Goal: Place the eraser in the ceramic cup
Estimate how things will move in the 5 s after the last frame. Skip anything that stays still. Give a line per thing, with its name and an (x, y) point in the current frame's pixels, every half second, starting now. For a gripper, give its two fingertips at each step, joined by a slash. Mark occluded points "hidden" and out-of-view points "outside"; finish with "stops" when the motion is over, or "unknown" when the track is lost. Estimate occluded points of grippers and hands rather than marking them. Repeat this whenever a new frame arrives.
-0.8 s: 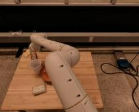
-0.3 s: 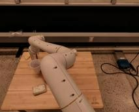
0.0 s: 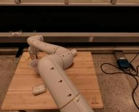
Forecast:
dark eraser with orange label: (34, 57) (34, 57) (34, 57) (34, 57) (34, 56) (34, 55) (34, 55) (33, 56) (33, 60) (34, 64) (35, 64)
robot's right gripper: (27, 61)/(38, 55) (28, 62)/(38, 57) (30, 62)/(37, 59) (33, 61)/(34, 60) (33, 58)/(34, 57) (33, 55)/(34, 55) (33, 53)/(34, 52) (32, 53)/(33, 52) (30, 59)/(31, 58) (29, 63)/(35, 60) (28, 66)/(40, 59)

